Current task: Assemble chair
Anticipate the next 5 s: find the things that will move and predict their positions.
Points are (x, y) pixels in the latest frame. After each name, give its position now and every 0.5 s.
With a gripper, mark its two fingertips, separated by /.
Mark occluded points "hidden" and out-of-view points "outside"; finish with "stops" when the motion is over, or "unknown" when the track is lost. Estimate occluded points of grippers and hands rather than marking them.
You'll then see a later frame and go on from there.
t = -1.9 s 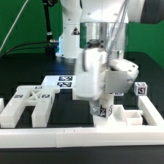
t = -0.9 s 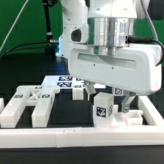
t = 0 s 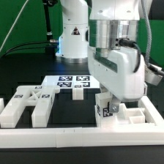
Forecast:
white chair leg: (105, 108) (100, 106) (98, 105) stops
white chair seat: (120, 118) (116, 118) (115, 118) stops
gripper: (109, 105)/(113, 110) (107, 104)/(104, 110) (107, 101)/(100, 112) (101, 75)/(99, 83) (100, 76)/(98, 86) (101, 71)/(103, 79) (94, 71)/(107, 77) (78, 77)/(99, 81) (67, 83)/(92, 84) (60, 86)/(86, 85) (63, 81)/(88, 79)

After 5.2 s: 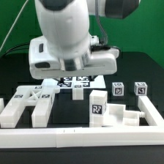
white chair leg: (78, 90) (78, 90) (78, 90) (77, 90) (77, 90) (81, 74) (85, 61) (87, 57) (92, 65) (96, 74) (100, 80)
gripper: (64, 81)/(88, 79) (65, 84)/(88, 83) (67, 89)/(90, 89) (69, 90)/(85, 90) (71, 90)/(81, 90) (75, 70)/(86, 70) (79, 65)/(91, 65) (80, 47)/(93, 46) (90, 57)/(103, 57) (88, 59)/(101, 59) (98, 67)/(111, 67)

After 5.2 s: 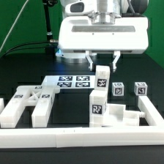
white chair leg: (102, 83) (104, 88) (105, 92) (104, 94) (104, 93) stops
gripper: (96, 70)/(109, 70) (99, 76)/(112, 76) (99, 80)/(111, 80) (97, 82)/(112, 82) (90, 82)/(119, 83) (80, 78)/(110, 77) (87, 81)/(117, 79) (89, 86)/(117, 83) (95, 87)/(111, 85) (97, 87)/(109, 86) (97, 86)/(109, 88)

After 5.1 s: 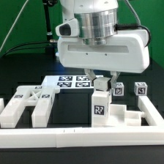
white chair leg: (100, 106) (101, 107) (104, 107) (106, 107) (106, 107) (106, 107) (106, 108) (104, 108) (104, 107) (106, 107) (106, 108)
white chair leg: (102, 94) (95, 95) (99, 95) (104, 95) (103, 95) (103, 95) (103, 95) (100, 95) (100, 95) (103, 96) (103, 96)
white chair seat: (117, 118) (114, 118) (117, 119) (120, 119) (120, 119) (120, 119) (120, 119) (119, 118) (120, 118) (121, 118) (120, 119)
gripper: (98, 86)/(109, 88) (93, 87)/(103, 89) (99, 88)/(106, 91) (107, 87)/(110, 92) (98, 85)/(118, 92) (94, 88)/(122, 90) (93, 91)/(114, 91) (90, 92)/(100, 94) (94, 90)/(98, 94) (93, 89)/(100, 97) (97, 88)/(116, 93)

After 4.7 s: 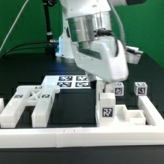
white chair leg: (103, 96) (103, 96) (103, 96) (100, 96) (102, 96) (104, 97) (104, 97) (104, 97) (101, 97) (99, 96) (102, 96)
gripper: (96, 89)/(109, 96) (94, 89)/(118, 92) (92, 92)/(114, 91) (97, 91)/(108, 92) (97, 91)/(102, 94) (100, 91)/(102, 94) (100, 91)/(121, 94) (88, 94)/(117, 92) (92, 93)/(109, 93) (93, 92)/(102, 94) (97, 91)/(99, 94)

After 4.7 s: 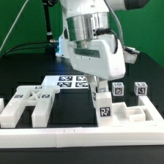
white chair leg: (100, 96) (103, 96) (103, 97) (104, 97) (104, 97) (101, 96) (101, 96) (103, 97) stops
gripper: (94, 92)/(100, 94) (100, 91)/(100, 94) (101, 88)/(114, 94) (98, 90)/(120, 93) (93, 93)/(114, 93) (94, 92)/(104, 93) (99, 91)/(101, 94) (103, 91)/(102, 95) (103, 87)/(102, 95) (106, 71)/(108, 77) (113, 68)/(113, 78)

